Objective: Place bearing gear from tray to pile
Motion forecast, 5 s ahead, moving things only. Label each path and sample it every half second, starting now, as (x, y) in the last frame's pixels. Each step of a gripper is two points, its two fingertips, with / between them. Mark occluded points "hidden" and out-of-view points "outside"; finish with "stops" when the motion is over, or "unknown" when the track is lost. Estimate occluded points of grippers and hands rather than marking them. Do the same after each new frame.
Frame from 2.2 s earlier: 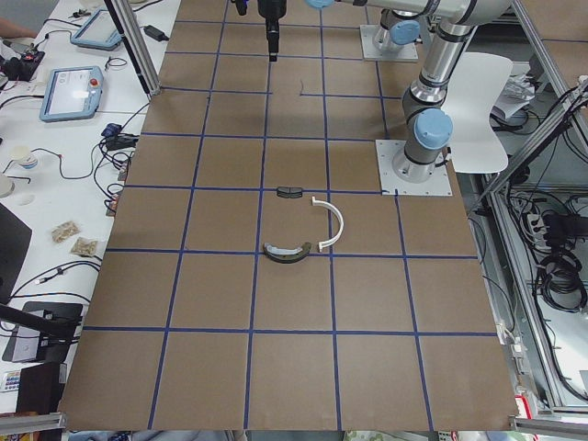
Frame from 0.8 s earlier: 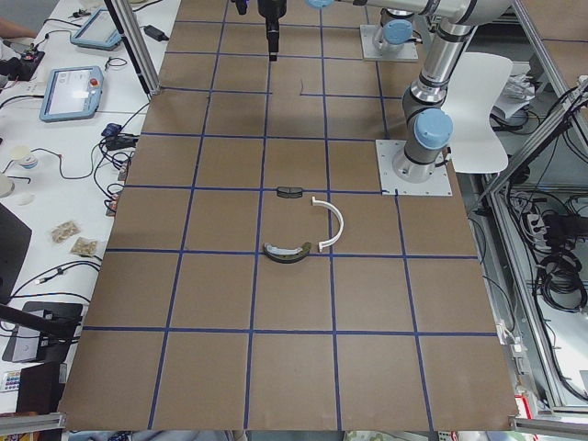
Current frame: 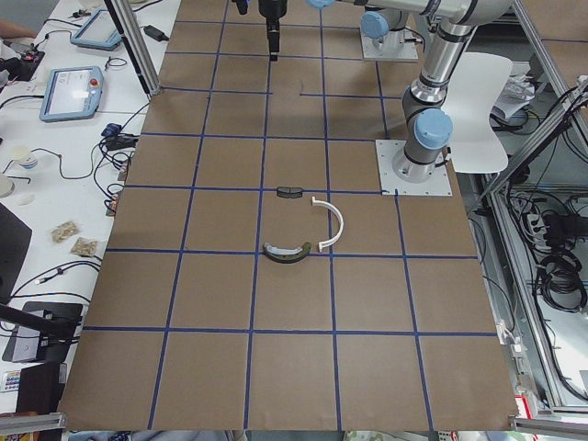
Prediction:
robot's left gripper: (274, 61)/(272, 42) (274, 61)/(272, 43) (274, 61)/(272, 42) (274, 61)/(272, 42) (273, 61)/(272, 42) (274, 61)/(272, 42) (275, 63)/(273, 44) (275, 63)/(273, 44) (275, 64)/(273, 45) (272, 70)/(270, 51) (267, 86)/(265, 66)
robot's right gripper: outside outside outside outside outside outside outside (267, 42)/(266, 39) (276, 81)/(275, 77) (276, 86)/(275, 79) (264, 45)/(261, 34)

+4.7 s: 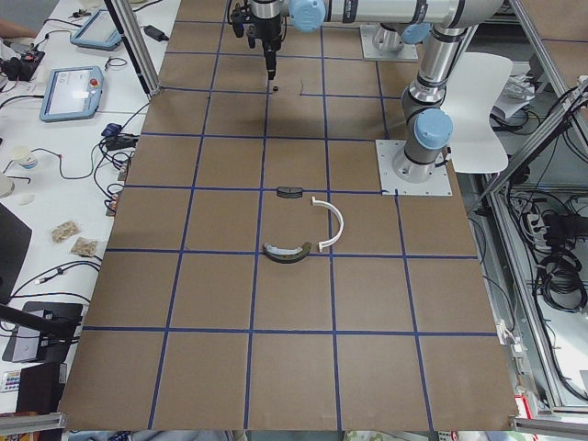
small black bearing gear: (276, 89) (276, 89) (276, 89) (276, 89) (276, 89) (275, 89) (272, 91) (269, 93) (270, 115) (276, 152) (281, 187)
robot's left gripper: (272, 77)/(270, 58) (265, 86)/(264, 66) (268, 83)/(266, 67) (272, 89)/(271, 75) (275, 95)/(274, 83) (276, 93)/(276, 87) (276, 92)/(276, 88) (272, 90)/(272, 86) (263, 111)/(263, 107) (270, 150)/(270, 145) (285, 197)/(285, 191)
robot's right gripper: (271, 79)/(270, 69) (263, 27)/(259, 16) outside outside outside outside outside outside outside (268, 7)/(266, 5) (264, 55)/(264, 52)

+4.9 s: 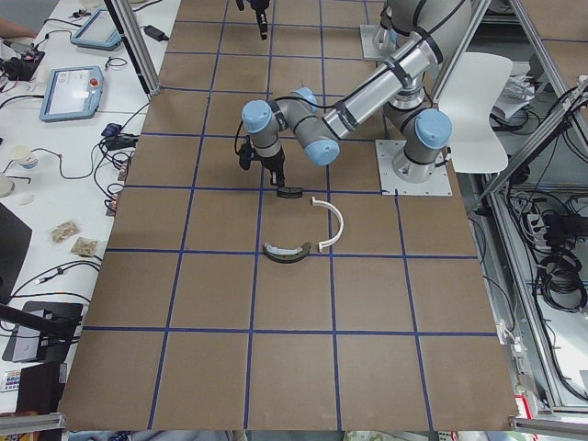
small black bearing gear: (280, 185) (287, 211) stops
small black bearing gear: (264, 38) (269, 88) (269, 94) (269, 95) (269, 95) hidden hidden hidden hidden (269, 96) (270, 120)
robot's left gripper: (284, 193)/(284, 187) (291, 213)/(291, 207) (275, 214)/(277, 197) (254, 166)/(257, 149) (257, 125)/(255, 109) (265, 102)/(262, 87) (271, 104)/(269, 90) (272, 106)/(269, 92) (272, 104)/(270, 95) (271, 99)/(270, 95) (267, 105)/(267, 101)
robot's right gripper: (264, 49)/(264, 46) (269, 93)/(269, 89) (264, 85)/(263, 75) (266, 36)/(265, 23) (278, 7)/outside (276, 2)/outside (276, 2)/outside (276, 2)/outside (275, 1)/outside outside outside

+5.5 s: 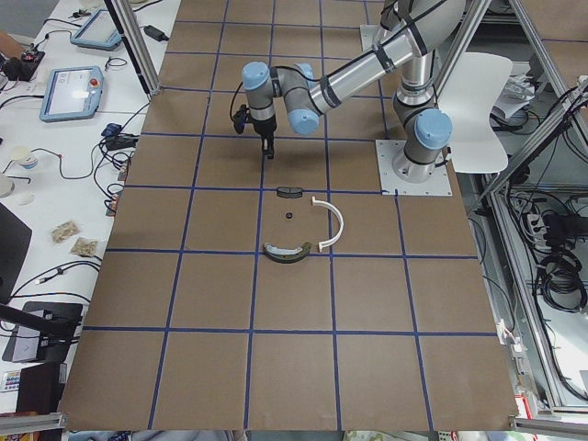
small black bearing gear: (270, 157) (284, 203) (286, 213) (286, 219) stops
robot's left gripper: (271, 158)/(272, 154) (284, 205)/(285, 199) (298, 224)/(298, 218) (291, 223)/(292, 217) (287, 221)/(288, 215) (283, 226)/(286, 209) (266, 190)/(271, 173) (262, 133)/(266, 117) (274, 85)/(279, 69) (282, 84)/(284, 69) (269, 76)/(271, 58)

